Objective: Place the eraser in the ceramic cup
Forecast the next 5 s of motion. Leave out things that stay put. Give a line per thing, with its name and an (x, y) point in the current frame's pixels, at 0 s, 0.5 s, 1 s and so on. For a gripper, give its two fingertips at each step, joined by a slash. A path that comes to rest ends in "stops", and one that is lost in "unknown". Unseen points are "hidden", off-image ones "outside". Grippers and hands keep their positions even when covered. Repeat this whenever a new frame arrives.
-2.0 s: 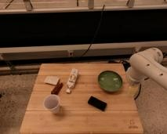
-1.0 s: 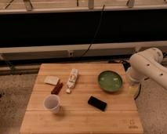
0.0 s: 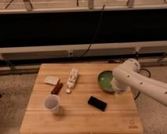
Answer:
robot's right gripper: (118, 103)/(112, 85) (111, 106)/(103, 89) (106, 108)/(97, 91) (105, 110)/(94, 94) (104, 111)/(93, 96) (105, 112)/(93, 97) (105, 112)/(93, 98) (106, 112)/(93, 98) (107, 112)/(93, 99) (107, 111)/(94, 99) (108, 111)/(94, 100)

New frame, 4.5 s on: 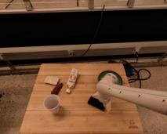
robot's right gripper: (107, 111)/(94, 99) (108, 111)/(94, 100) (108, 112)/(94, 100) (108, 112)/(94, 101) (108, 112)/(94, 101) (108, 112)/(94, 102) (109, 112)/(94, 102) (109, 112)/(94, 102) (106, 111)/(96, 104) (104, 109)/(98, 105) (102, 107)/(101, 106)

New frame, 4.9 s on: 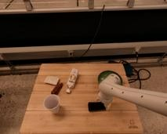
black eraser: (97, 106) (98, 106) (98, 107) (99, 106) (99, 106) (99, 105) (98, 102) (96, 98) (88, 97) (81, 96) (72, 98)
robot's right gripper: (102, 107)/(101, 106) (103, 107)/(102, 106) (103, 106)/(102, 106) (104, 106)/(103, 105) (104, 105)/(103, 104) (104, 104)/(103, 103) (104, 102)/(103, 101) (101, 97)/(100, 96) (96, 93)/(94, 93) (86, 93)/(85, 92) (78, 94)/(76, 93)

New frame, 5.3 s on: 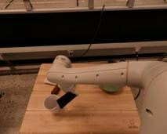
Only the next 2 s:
black eraser: (67, 100) (60, 102) (58, 102) stops
robot's right gripper: (73, 95)/(72, 95) (66, 97)/(65, 97) (64, 96)/(63, 96) (69, 96)/(58, 95) (65, 96)/(62, 95)

